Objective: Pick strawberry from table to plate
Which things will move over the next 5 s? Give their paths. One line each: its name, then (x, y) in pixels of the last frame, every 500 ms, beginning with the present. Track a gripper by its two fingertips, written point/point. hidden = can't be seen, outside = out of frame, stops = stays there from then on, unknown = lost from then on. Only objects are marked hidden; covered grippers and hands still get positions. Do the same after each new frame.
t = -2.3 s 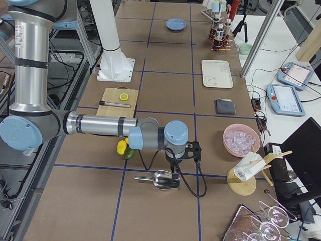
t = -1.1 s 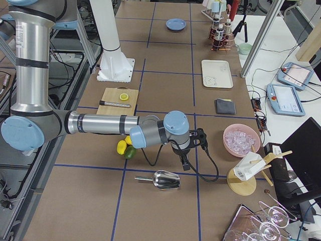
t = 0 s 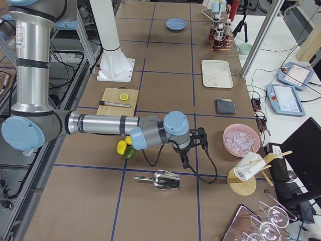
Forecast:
blue plate: (176, 24) (176, 24) (176, 24) (176, 24) (176, 24) (178, 25) (175, 38) (171, 59) (170, 64) (170, 67) (170, 70)
left gripper: outside outside outside (179, 21)/(179, 19) (179, 21)/(179, 19) (180, 20)/(180, 18) (178, 33)/(178, 31) (173, 54)/(173, 52) (173, 58)/(173, 56) (172, 61)/(172, 59) (172, 63)/(172, 61)

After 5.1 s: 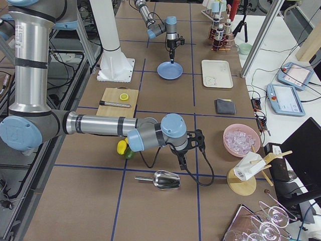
right gripper: (184, 170)/(183, 167) (187, 162)/(186, 159) (190, 155)/(189, 152) (192, 146)/(191, 143) (186, 131)/(186, 129) (181, 120)/(181, 118) (176, 125)/(175, 123) (170, 130)/(170, 128) (167, 132)/(167, 129) (165, 133)/(165, 130) (165, 133)/(165, 130)
left gripper: (172, 64)/(172, 62) (180, 45)/(180, 43) (189, 27)/(189, 25) (196, 12)/(196, 10) outside outside outside outside outside outside outside

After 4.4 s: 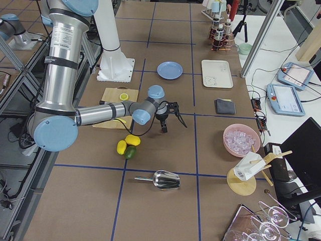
small red strawberry: (164, 131) (164, 131) (164, 131) (165, 127) (171, 107) (173, 90) (171, 78) (170, 69) stops
right gripper: (165, 133)/(165, 130) (165, 133)/(165, 130) (165, 133)/(165, 130) (165, 130)/(165, 127) (171, 108)/(171, 106) (173, 91)/(173, 90) (172, 79)/(171, 78) (171, 70)/(169, 70) (170, 72)/(168, 71) (176, 73)/(174, 72) (181, 73)/(179, 72)

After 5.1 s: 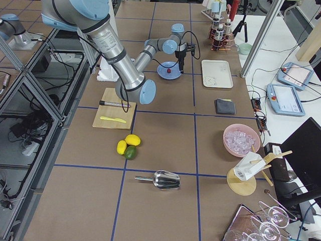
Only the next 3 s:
right gripper: (183, 73)/(181, 72) (198, 100)/(200, 98) (189, 133)/(190, 130) (179, 166)/(179, 163) (176, 179)/(176, 176) stops

